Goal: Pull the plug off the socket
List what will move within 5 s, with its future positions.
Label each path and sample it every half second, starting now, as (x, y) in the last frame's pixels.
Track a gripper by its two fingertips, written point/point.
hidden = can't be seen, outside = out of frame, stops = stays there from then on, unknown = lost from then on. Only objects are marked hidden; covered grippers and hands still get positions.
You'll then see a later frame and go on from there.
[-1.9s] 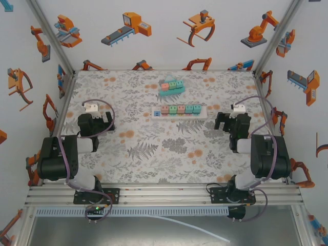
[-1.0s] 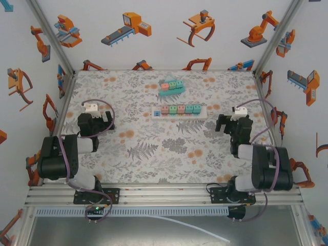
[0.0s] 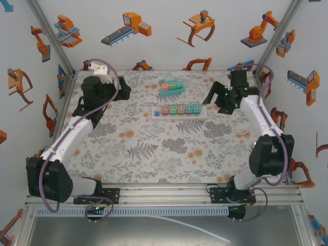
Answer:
white power strip: (179, 112) (179, 112) (179, 112) (179, 113) (172, 130) (166, 141) stops
teal plug: (197, 109) (197, 109) (197, 109) (197, 109) (190, 125) (185, 137) stops
teal plug: (189, 109) (189, 109) (189, 109) (189, 110) (181, 126) (176, 138) stops
pink plug: (181, 110) (181, 110) (181, 110) (181, 110) (173, 126) (168, 138) stops
green plug: (173, 110) (173, 110) (173, 110) (173, 111) (164, 127) (158, 139) stops
pink plug: (165, 110) (165, 110) (165, 110) (165, 111) (156, 127) (150, 139) stops
robot's left gripper: (110, 80)/(128, 81) (138, 101)/(151, 94) (147, 104)/(153, 100) (149, 107)/(153, 105) (139, 124)/(143, 122) (134, 133)/(140, 131) (131, 127)/(138, 124) (132, 134)/(141, 132) (134, 139)/(144, 138) stops
robot's right gripper: (209, 95)/(222, 103) (208, 95)/(218, 104) (206, 100)/(212, 105) (205, 102)/(211, 105) (197, 120)/(202, 123) (193, 126)/(199, 129) (194, 107)/(203, 108) (186, 132)/(189, 122) (182, 138)/(183, 128) (180, 137)/(181, 130) (179, 135)/(179, 130)

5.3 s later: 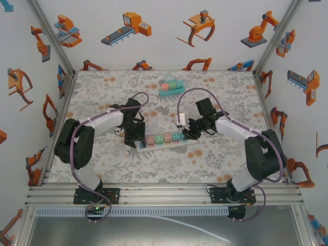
teal plug: (184, 135) (184, 137) (185, 132) (191, 130) (202, 144) (203, 157) stops
robot's left gripper: (136, 140)/(145, 139) (136, 141)/(144, 140) (136, 141)/(144, 140) (135, 124)/(145, 123) (129, 112)/(141, 112) (126, 121)/(140, 129) (130, 127)/(142, 138) (128, 126)/(141, 137) (120, 124)/(137, 130) (122, 129)/(139, 128) (126, 136)/(141, 135)
robot's right gripper: (179, 136)/(179, 130) (179, 136)/(179, 131) (179, 132)/(179, 127) (189, 116)/(193, 113) (207, 135)/(211, 138) (206, 147)/(210, 149) (205, 146)/(210, 149) (208, 148)/(214, 153) (198, 133)/(207, 128) (180, 131)/(183, 121) (172, 140)/(171, 130)

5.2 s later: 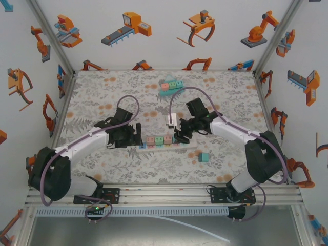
teal plug: (176, 139) (176, 139) (176, 139) (176, 139) (177, 138) (177, 133) (199, 140) (199, 152) (196, 153) (193, 154) (191, 154)
robot's left gripper: (128, 138)/(141, 136) (130, 140)/(142, 138) (130, 140)/(142, 139) (130, 140)/(142, 139) (130, 140)/(142, 139) (130, 139)/(142, 138) (131, 121)/(145, 122) (141, 126)/(150, 139) (145, 133)/(152, 148) stops
robot's right gripper: (170, 139)/(170, 129) (169, 138)/(169, 132) (168, 138)/(168, 133) (168, 139)/(169, 134) (169, 138)/(169, 132) (170, 129)/(171, 124) (201, 127)/(205, 126) (204, 140)/(208, 142) (193, 141)/(197, 143) (191, 142)/(196, 143) (195, 142)/(201, 144)

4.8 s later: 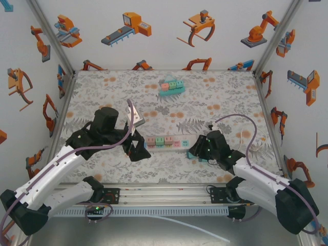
pink plug: (168, 140) (168, 140) (168, 140) (168, 140) (168, 140) (168, 140) (168, 140) (167, 139) (166, 135) (166, 132) (170, 126)
robot's left gripper: (146, 133)/(153, 148) (141, 129)/(151, 143) (128, 121)/(144, 130) (122, 126)/(140, 126) (128, 132)/(143, 131) (130, 137)/(144, 136) (130, 139)/(143, 139) (130, 140)/(143, 139) (129, 139)/(142, 139) (128, 135)/(141, 135) (129, 117)/(143, 118)
robot's right gripper: (193, 142)/(199, 144) (200, 138)/(206, 139) (188, 127)/(194, 121) (170, 135)/(171, 126) (164, 144)/(163, 136) (162, 143)/(162, 135) (162, 142)/(162, 137) (161, 141)/(161, 135) (159, 140)/(159, 134) (160, 132)/(160, 126) (167, 119)/(171, 115)

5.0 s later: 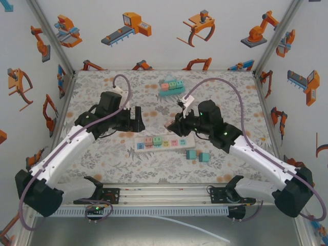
pink plug: (170, 126) (176, 140) (179, 150) (177, 153) stops
robot's left gripper: (129, 117)/(143, 118) (136, 122)/(147, 136) (138, 139)/(145, 155) (140, 139)/(147, 155) (139, 138)/(147, 155) (139, 138)/(148, 153) (130, 130)/(143, 144) (120, 122)/(138, 131) (111, 127)/(129, 125) (119, 133)/(136, 129) (126, 136)/(139, 134)
robot's right gripper: (167, 119)/(171, 115) (180, 129)/(185, 129) (180, 141)/(184, 141) (175, 143)/(180, 144) (176, 142)/(181, 143) (179, 141)/(185, 142) (183, 129)/(189, 127) (166, 122)/(170, 113) (152, 131)/(152, 120) (151, 140)/(150, 130) (151, 141)/(150, 134)

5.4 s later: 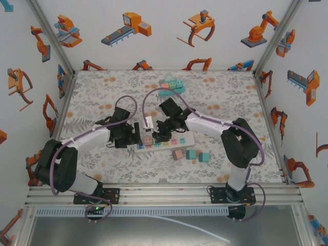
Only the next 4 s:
green plug: (157, 140) (156, 138) (156, 136) (157, 134) (162, 132) (171, 136) (168, 152) (162, 157) (161, 154)
robot's left gripper: (127, 138)/(139, 136) (128, 138)/(140, 136) (128, 138)/(140, 136) (127, 138)/(139, 136) (122, 127)/(136, 127) (121, 125)/(136, 132) (129, 130)/(141, 144) (130, 133)/(140, 149) (130, 132)/(140, 148)
robot's right gripper: (150, 140)/(149, 135) (150, 140)/(149, 135) (150, 140)/(149, 134) (149, 134)/(148, 128) (159, 124)/(163, 119) (176, 123)/(180, 123) (173, 139)/(176, 140) (163, 143)/(168, 144) (163, 142)/(168, 143)

